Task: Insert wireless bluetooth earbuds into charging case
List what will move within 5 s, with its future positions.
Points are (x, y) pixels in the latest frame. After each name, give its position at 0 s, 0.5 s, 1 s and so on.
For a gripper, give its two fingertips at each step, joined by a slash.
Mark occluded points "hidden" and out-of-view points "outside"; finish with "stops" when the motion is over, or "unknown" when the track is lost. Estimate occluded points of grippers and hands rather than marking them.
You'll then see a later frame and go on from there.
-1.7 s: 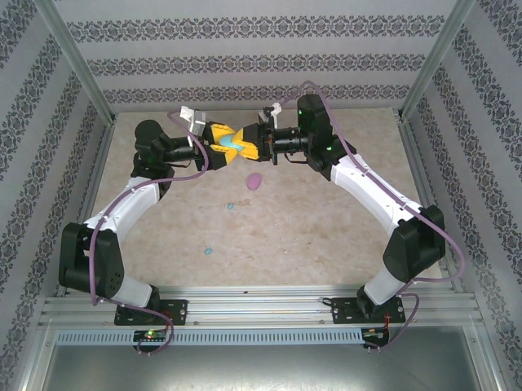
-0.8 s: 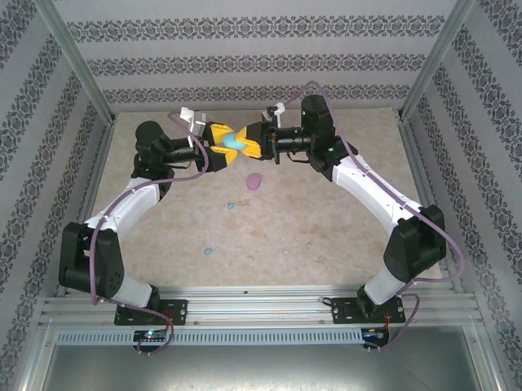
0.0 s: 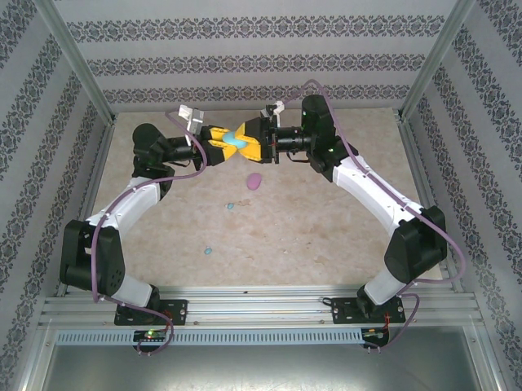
light blue charging case: (234, 140) (234, 141) (233, 142) (230, 143) (227, 144) (226, 145) (226, 145) (225, 147) (224, 148) (223, 147) (219, 149)
robot's left gripper: (236, 139)/(236, 147) (235, 137)/(233, 145) (234, 143)/(232, 150) (232, 144)/(230, 151) (229, 144)/(228, 151) (227, 145)/(227, 152) (228, 149)/(227, 156) (228, 153)/(227, 160) (225, 154)/(226, 162) (224, 151)/(225, 159) (219, 154)/(222, 160)
robot's right gripper: (235, 138)/(238, 150) (252, 129)/(257, 131) (238, 155)/(246, 145) (232, 150)/(236, 144) (230, 146)/(234, 143) (229, 142)/(233, 142) (227, 136)/(232, 137) (226, 133)/(231, 134) (225, 136)/(231, 137) (229, 136)/(238, 138) (239, 147)/(248, 149)

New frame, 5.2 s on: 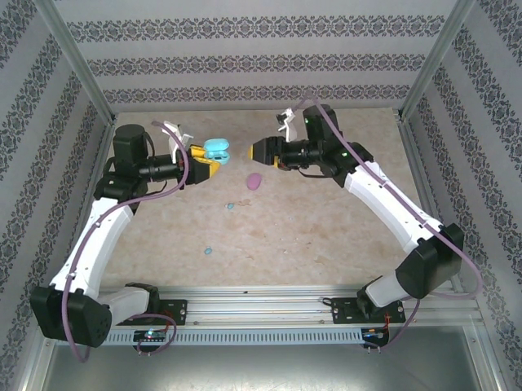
light blue charging case: (216, 152) (211, 158) (206, 152) (204, 144) (206, 137) stops
light blue earbud: (208, 251) (208, 251) (208, 251) (208, 251) hidden hidden hidden hidden hidden hidden (275, 217)
robot's left gripper: (215, 157)/(218, 164) (209, 164)/(213, 171) (203, 166)/(207, 174) (202, 148)/(207, 154) (205, 143)/(210, 148) (207, 142)/(212, 146) stops
robot's right gripper: (247, 155)/(256, 159) (230, 203)/(240, 207) (221, 229)/(229, 229) (233, 236)/(239, 230) (214, 252)/(215, 241) (208, 253)/(208, 242) (208, 256)/(207, 242) (207, 255)/(207, 245) (214, 247)/(215, 241) (245, 234)/(248, 231) (264, 217)/(271, 218)

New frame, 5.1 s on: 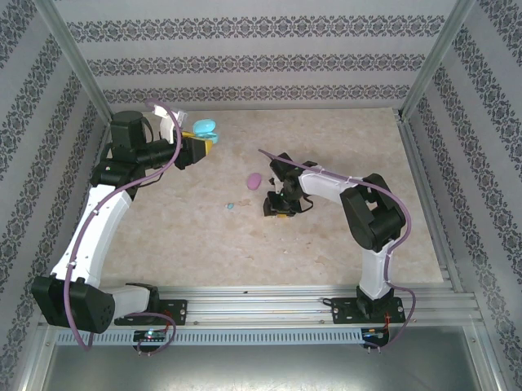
light blue charging case: (205, 133) (206, 134) (207, 140) (208, 147) (208, 150) (208, 150) (212, 151) (221, 158) (230, 164) (235, 167) (237, 168)
light blue earbud: (275, 217) (276, 212) (281, 214) (285, 213) (287, 213) (287, 215) (285, 210) (277, 193) (269, 176) hidden hidden
robot's left gripper: (204, 140)/(210, 143) (205, 141)/(211, 145) (206, 147)/(212, 150) (208, 157)/(213, 160) (208, 158)/(213, 161) (208, 156)/(213, 159) (210, 158)/(215, 161) (224, 172)/(228, 176) (231, 172)/(233, 178) (237, 169)/(239, 177) (239, 170)/(242, 178)
robot's right gripper: (266, 216)/(275, 217) (267, 211)/(278, 212) (274, 214)/(287, 214) (277, 212)/(291, 214) (286, 213)/(298, 215) (273, 217)/(286, 219) (279, 213)/(286, 215) (271, 186)/(275, 187) (270, 177)/(273, 179) (247, 162)/(250, 162) (234, 167)/(238, 167)

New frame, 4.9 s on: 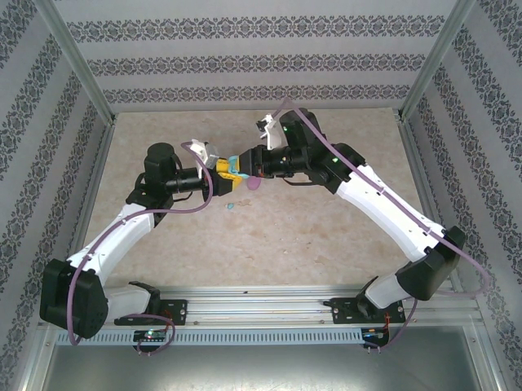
robot's right gripper: (234, 166)/(238, 167) (230, 168)/(234, 168) (228, 168)/(235, 167) (231, 169)/(242, 168) (232, 170)/(243, 169) (232, 169)/(243, 168) (233, 168)/(246, 167) (240, 164)/(252, 165) (236, 164)/(246, 164) stops

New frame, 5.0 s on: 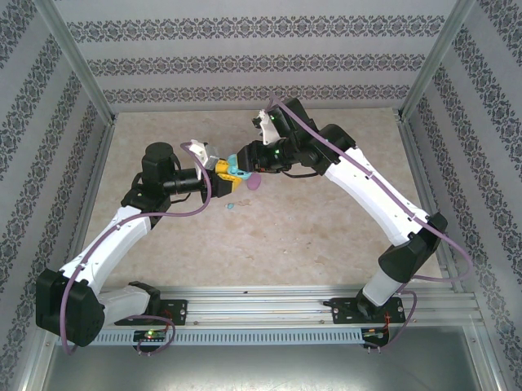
robot's right gripper: (236, 165)/(246, 166) (238, 164)/(247, 164) (238, 163)/(249, 163) (240, 165)/(246, 166) (238, 167)/(246, 169) (237, 162)/(245, 165) (237, 162)/(245, 165) (237, 162)/(242, 163) (230, 163)/(235, 164) stops

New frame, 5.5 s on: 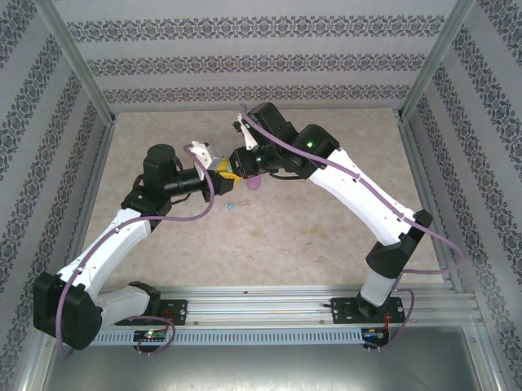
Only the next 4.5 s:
light blue charging case: (237, 164) (237, 164) (237, 164) (233, 165) (221, 173) (217, 177) stops
light blue earbud: hidden hidden hidden (229, 169) (216, 177) (212, 181) stops
robot's left gripper: (237, 167)/(241, 176) (238, 167)/(242, 176) (238, 168)/(242, 176) (232, 167)/(237, 175) (215, 178)/(221, 186) (215, 180)/(221, 188) stops
robot's right gripper: (232, 165)/(238, 164) (228, 168)/(238, 166) (234, 164)/(242, 164) (249, 149)/(256, 150) (247, 178)/(254, 182) (226, 202)/(233, 207) (224, 203)/(230, 208) (222, 201)/(225, 204) (219, 198)/(222, 199) (229, 191)/(233, 192)

